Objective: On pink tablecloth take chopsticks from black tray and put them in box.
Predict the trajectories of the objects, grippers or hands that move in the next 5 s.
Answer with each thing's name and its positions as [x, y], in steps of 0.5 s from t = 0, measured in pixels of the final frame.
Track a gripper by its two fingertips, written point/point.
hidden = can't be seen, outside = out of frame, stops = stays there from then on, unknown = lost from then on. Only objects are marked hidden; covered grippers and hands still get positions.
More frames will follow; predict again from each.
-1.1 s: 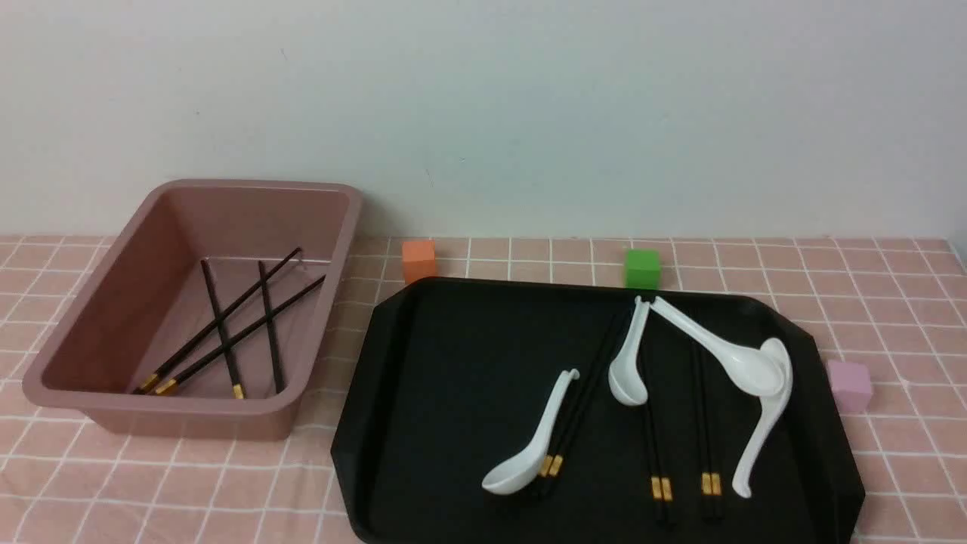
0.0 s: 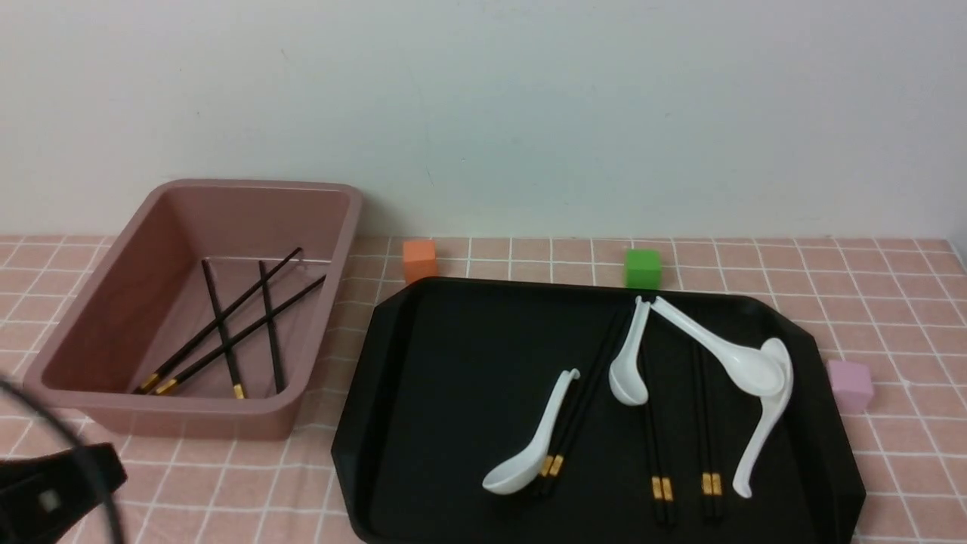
black chopstick pair with gold bands: [582, 402] [582, 402] [582, 402] [584, 402] [586, 402] [587, 397] [588, 391] [508, 307] [212, 245] [234, 277] [233, 326]
white soup spoon: [533, 438] [533, 438] [533, 438] [531, 440] [529, 441] [526, 437] [523, 432] [523, 432] [521, 431] [515, 429] [527, 434]
white soup spoon: [629, 357] [629, 357] [629, 357] [629, 357] [630, 358] [644, 362] [660, 367] stops
robot's left gripper: [108, 464]/[108, 464] [339, 408]/[339, 408] [590, 471]/[592, 471] [572, 440]/[600, 458] [567, 432]/[594, 450] [562, 432]/[589, 450] [566, 433]/[578, 440] [521, 345]/[537, 351] [198, 281]/[214, 281] [204, 283]/[233, 287] [82, 176]/[92, 175]

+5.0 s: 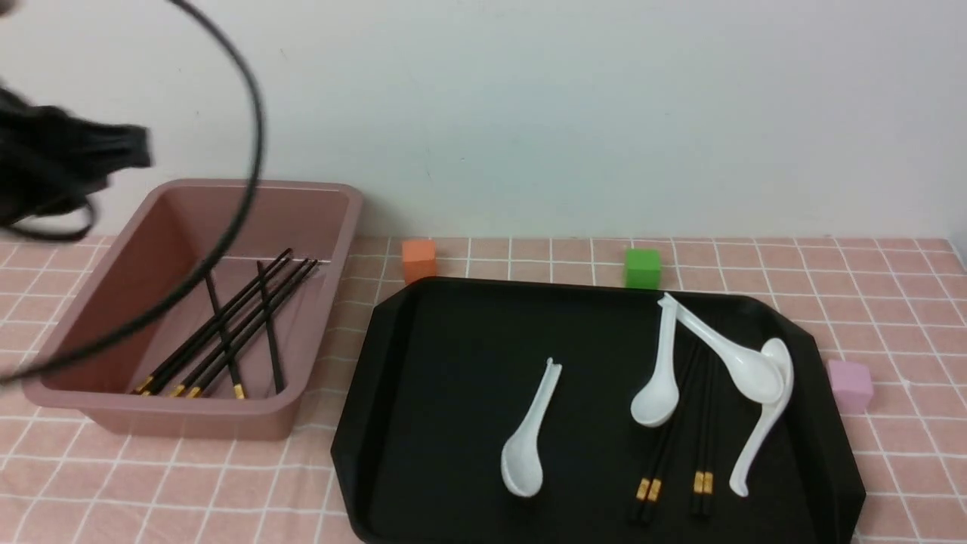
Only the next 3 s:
white soup spoon: [527, 434] [509, 428] stops
robot's left gripper: [82, 176]/[92, 175] [48, 433]/[48, 433] [63, 505]/[63, 505] outside outside stops

